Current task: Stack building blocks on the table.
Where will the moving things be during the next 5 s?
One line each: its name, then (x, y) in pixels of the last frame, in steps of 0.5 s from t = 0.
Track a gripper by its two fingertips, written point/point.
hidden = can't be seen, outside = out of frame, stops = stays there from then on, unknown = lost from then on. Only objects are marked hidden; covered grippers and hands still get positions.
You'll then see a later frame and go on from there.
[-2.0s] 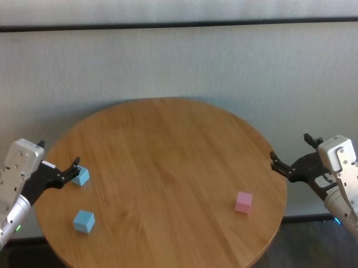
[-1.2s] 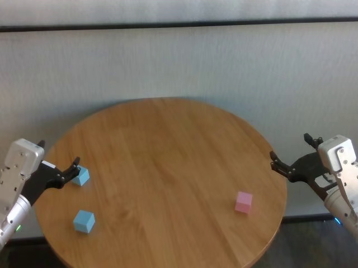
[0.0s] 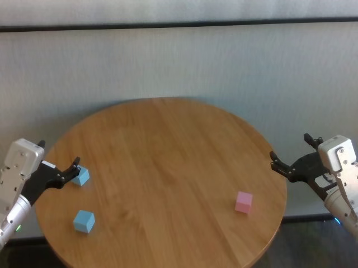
robot's left gripper: (45, 138)/(77, 154) (45, 138)/(77, 154) (46, 141)/(78, 157) (49, 155)/(81, 168) (60, 177)/(90, 188) (70, 193)/(99, 205) (73, 201)/(101, 214) (73, 203)/(101, 218) (77, 205)/(104, 220) stops

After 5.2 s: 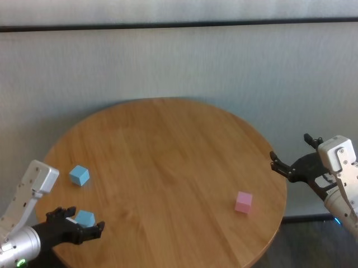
light blue cube: (84, 221) (84, 221) (84, 221) (84, 221) (82, 219) (100, 209) (122, 197) (134, 197) (147, 198) (155, 198) (159, 197)
robot's left gripper: (77, 207)/(104, 221) (75, 207)/(102, 221) (73, 206)/(99, 221) (75, 207)/(98, 220) (79, 209)/(94, 217) (88, 204)/(98, 211) (116, 190)/(125, 200) (143, 186)/(150, 197) (153, 187)/(160, 198) (160, 189)/(165, 199) (164, 188)/(169, 198)

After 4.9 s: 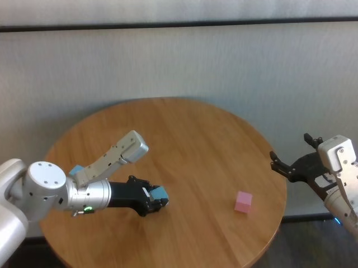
robot's left gripper: (163, 189)/(169, 199) (164, 189)/(169, 198) (163, 187)/(171, 200) (162, 176)/(175, 197) (145, 140)/(165, 163) (119, 123)/(143, 144) (113, 123)/(138, 144) stops
robot's right gripper: (271, 155)/(301, 139) (271, 155)/(301, 139) (271, 155)/(301, 139) (271, 155)/(301, 139) (271, 155)/(301, 139) (271, 155)/(301, 139) (266, 157)/(296, 140) (252, 171)/(278, 151) (242, 191)/(264, 169) (237, 202)/(257, 179) (234, 208)/(252, 186)

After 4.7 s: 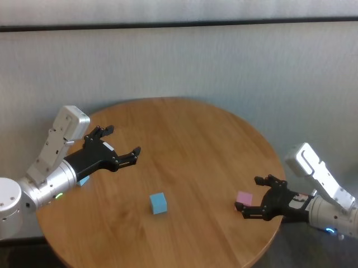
pink cube: (244, 202) (244, 202) (244, 202) (244, 202) (244, 202) (244, 202) (239, 202) (222, 195) (192, 186) (169, 189) (161, 191)
robot's right gripper: (236, 204)/(255, 182) (233, 210)/(251, 188) (232, 211)/(250, 190) (232, 212)/(249, 190) (232, 211)/(248, 191) (234, 207)/(245, 193) (231, 202)/(239, 194) (217, 197)/(224, 189) (188, 191)/(195, 182) (164, 192)/(170, 183) (152, 195)/(158, 185)

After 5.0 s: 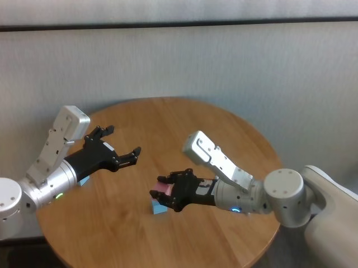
robot's right gripper: (152, 195)/(158, 185) (148, 194)/(154, 184) (148, 193)/(154, 184) (147, 195)/(153, 185) (147, 197)/(152, 187) (146, 197)/(152, 187) (145, 199)/(153, 184) (147, 193)/(161, 171) (167, 167)/(187, 144) (192, 143)/(216, 121) (202, 132)/(229, 111)

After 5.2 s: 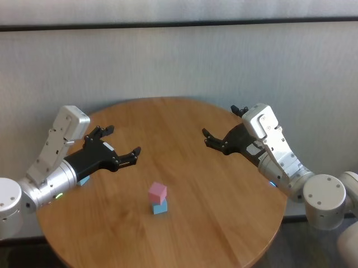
robot's left gripper: (116, 124)/(141, 145) (112, 130)/(137, 150) (103, 141)/(128, 159) (94, 153)/(118, 169) (85, 161)/(109, 177) (78, 162)/(103, 177) (73, 161)/(98, 176) (71, 160)/(96, 175) (70, 160)/(95, 174) (69, 162)/(93, 175) (70, 164)/(94, 176)

